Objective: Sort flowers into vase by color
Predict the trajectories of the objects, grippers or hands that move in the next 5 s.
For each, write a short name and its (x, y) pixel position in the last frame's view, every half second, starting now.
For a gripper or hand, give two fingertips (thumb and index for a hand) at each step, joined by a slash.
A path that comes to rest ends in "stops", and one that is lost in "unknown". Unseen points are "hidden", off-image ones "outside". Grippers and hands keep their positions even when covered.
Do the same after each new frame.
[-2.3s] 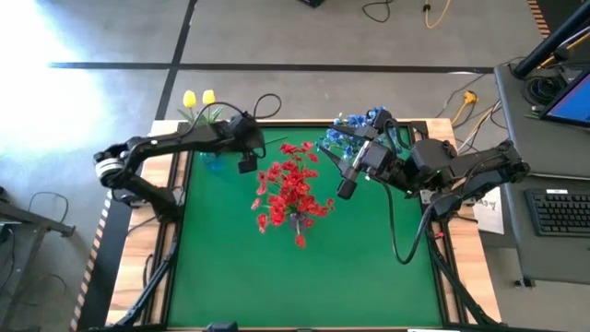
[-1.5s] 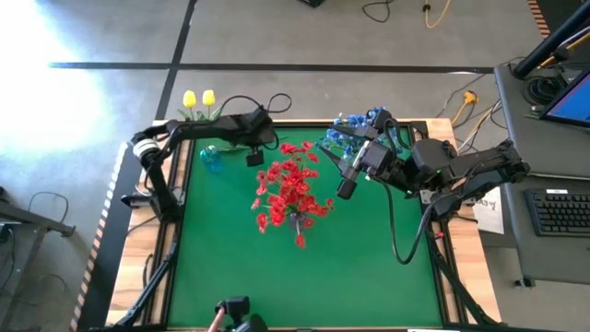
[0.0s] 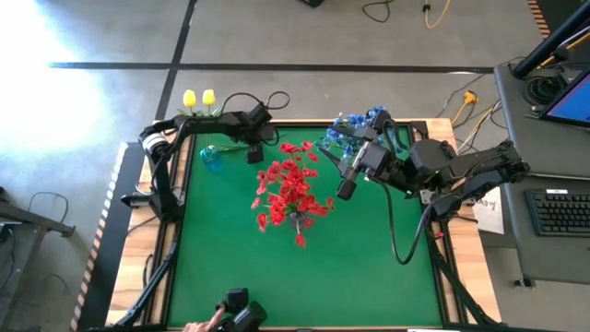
yellow tulip: (242, 146) (242, 146) (242, 146) (242, 146) (242, 146) (242, 146) (242, 146) (242, 145) (242, 145) (245, 141) (251, 132)
human hand: (218, 328)/(223, 308) (218, 327)/(226, 313) (219, 326)/(226, 312) (217, 329)/(214, 316) (211, 330)/(205, 319) (210, 330)/(204, 319) (211, 330)/(205, 321) (213, 330)/(207, 322) (216, 330)/(211, 322) (217, 330)/(213, 323) (221, 330)/(217, 326)
robot's left gripper: (257, 136)/(258, 146) (259, 140)/(259, 140) (265, 128)/(265, 128) (254, 133)/(255, 135) (242, 139)/(245, 146) (243, 140)/(246, 147) (244, 144)/(246, 150) (245, 144)/(245, 144) (247, 146)/(247, 146) (249, 144)/(249, 144) (258, 132)/(258, 132)

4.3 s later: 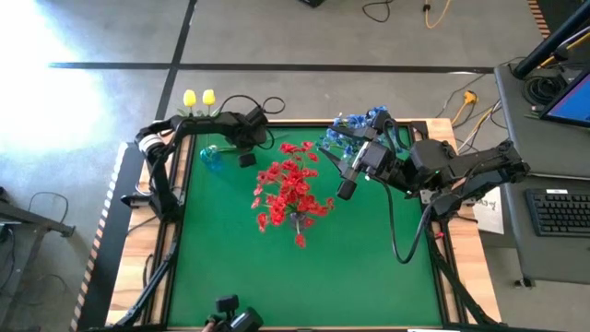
yellow tulip: (242, 145) (248, 136) (258, 118) (253, 104) (242, 126) (237, 156) (237, 167) (242, 169) (252, 169) stops
robot's left gripper: (248, 146)/(248, 146) (255, 139)/(255, 139) (267, 123)/(267, 123) (262, 96)/(262, 96) (244, 129)/(244, 129) (241, 162)/(241, 162) (240, 174)/(240, 174) (246, 177)/(246, 177) (257, 174)/(257, 174) stops
robot's right gripper: (321, 146)/(330, 127) (321, 146)/(330, 127) (321, 146)/(330, 127) (320, 148)/(329, 130) (319, 151)/(327, 133) (318, 153)/(326, 135) (309, 175)/(313, 155) (300, 181)/(304, 162) (277, 201)/(279, 181) (260, 199)/(262, 182) (260, 188)/(260, 188)

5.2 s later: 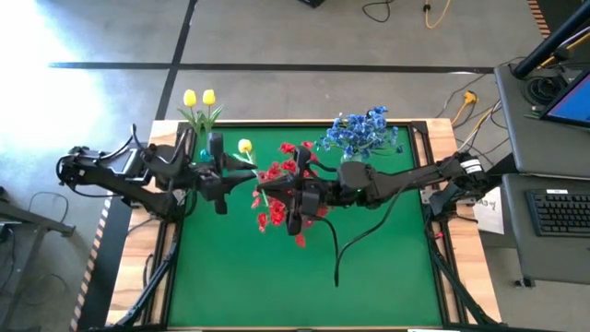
yellow tulip: (254, 169) (272, 149) (264, 153) (259, 162) (255, 163) (248, 166) (234, 170) (217, 165) (204, 157) (209, 153) (203, 144)
robot's left gripper: (258, 169)/(258, 173) (238, 142)/(243, 162) (261, 185)/(256, 205) (267, 185)/(261, 205) (271, 187)/(267, 203) (269, 192)/(269, 193) (261, 190)/(261, 190) (252, 186)/(252, 186) (235, 170)/(235, 170) (234, 151)/(234, 151) (199, 132)/(199, 132)
robot's right gripper: (260, 188)/(260, 188) (275, 180)/(275, 180) (269, 202)/(269, 202) (265, 211)/(265, 211) (264, 209)/(264, 209) (264, 208)/(264, 208) (264, 202)/(264, 203) (267, 195)/(266, 197) (275, 169)/(276, 162) (280, 152)/(289, 135) (285, 148)/(294, 130)

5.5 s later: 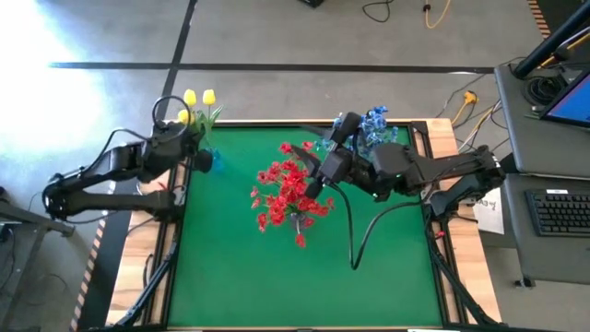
yellow tulip: (196, 135) (196, 130) (196, 126) (197, 126) (199, 129) (200, 131) (202, 128) stops
robot's left gripper: (202, 133)/(202, 133) (201, 126)/(201, 126) (201, 127)/(201, 127) (198, 128)/(198, 128) (200, 131)/(200, 131) (201, 134)/(202, 135) (193, 138)/(202, 141) (194, 140)/(207, 146) (197, 144)/(203, 156) (204, 155)/(200, 172) (211, 175)/(202, 193)
robot's right gripper: (294, 143)/(303, 125) (298, 143)/(306, 126) (298, 144)/(306, 127) (297, 145)/(305, 128) (297, 146)/(305, 129) (297, 146)/(305, 129) (298, 149)/(305, 132) (298, 150)/(305, 133) (320, 163)/(324, 147) (345, 167)/(347, 155) (356, 175)/(357, 166)

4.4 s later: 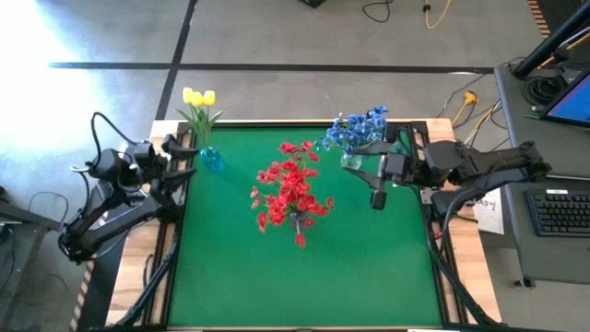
robot's left gripper: (200, 152)/(198, 169) (210, 170)/(202, 188) (217, 201)/(207, 216) (215, 223)/(204, 234) (214, 235)/(213, 236) (210, 233)/(210, 233) (221, 216)/(221, 216) (225, 216)/(225, 216) stops
robot's right gripper: (342, 166)/(345, 153) (352, 176)/(353, 166) (377, 174)/(377, 168) (383, 179)/(383, 176) (382, 183)/(382, 181) (394, 182)/(394, 180) (381, 188)/(382, 187) stops

